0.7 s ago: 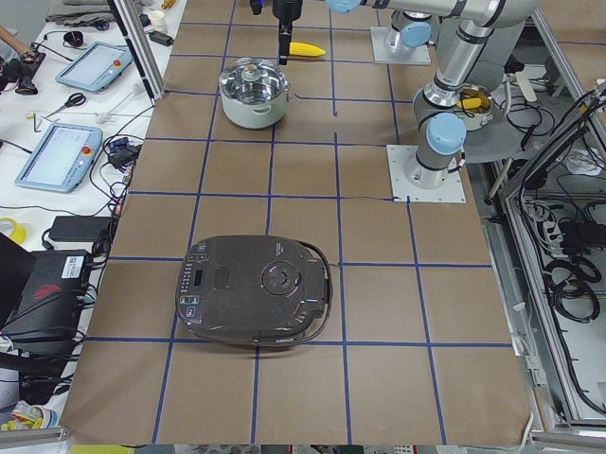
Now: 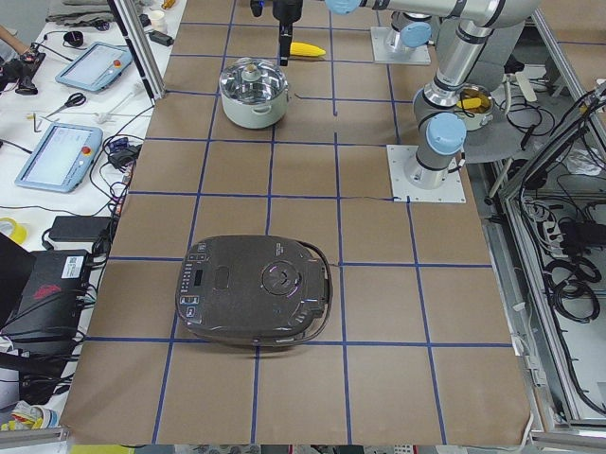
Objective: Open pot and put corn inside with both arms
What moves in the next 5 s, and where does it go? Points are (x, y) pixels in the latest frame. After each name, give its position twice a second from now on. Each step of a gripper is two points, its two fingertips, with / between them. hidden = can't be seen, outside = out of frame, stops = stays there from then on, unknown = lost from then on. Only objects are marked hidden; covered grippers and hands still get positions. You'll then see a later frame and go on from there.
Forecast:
left gripper: (283, 65)/(283, 54) (283, 67)/(283, 55) (283, 67)/(283, 55) (282, 67)/(283, 56) (276, 66)/(277, 55) (267, 67)/(268, 55) (251, 72)/(252, 61) (246, 76)/(247, 65) (249, 78)/(250, 68) stops

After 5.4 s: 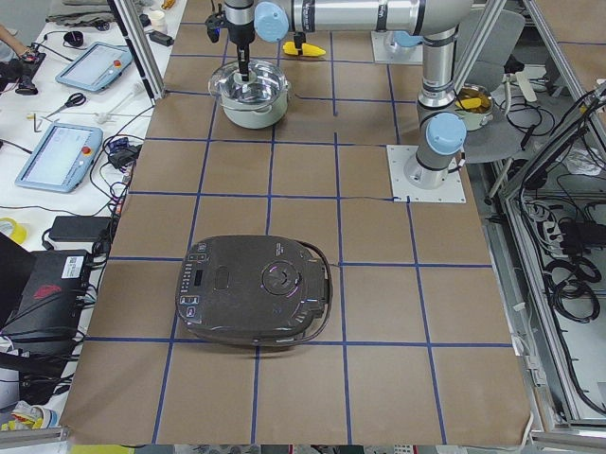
glass pot lid: (246, 83) (248, 132) (250, 182) (252, 193) (255, 192) (257, 193) (259, 196) stops
yellow corn cob: (304, 49) (291, 38) (278, 27) (266, 37) (255, 54) (251, 73) (253, 93) hidden hidden hidden (253, 96)
left gripper: (244, 78)/(244, 73) (246, 129)/(246, 124) (248, 180)/(249, 175) (250, 191)/(251, 186) (253, 191)/(253, 185) (255, 192)/(255, 186) (257, 195)/(257, 189) (255, 186)/(255, 178) (252, 175)/(253, 165) (259, 134)/(260, 123) (271, 77)/(271, 66)
right gripper: (299, 54)/(299, 46) (286, 42)/(286, 35) (273, 31)/(273, 24) (261, 41)/(262, 35) (250, 58)/(251, 51) (246, 69)/(246, 61) (246, 76)/(247, 67) (255, 48)/(256, 41) (265, 16)/(265, 11) outside outside

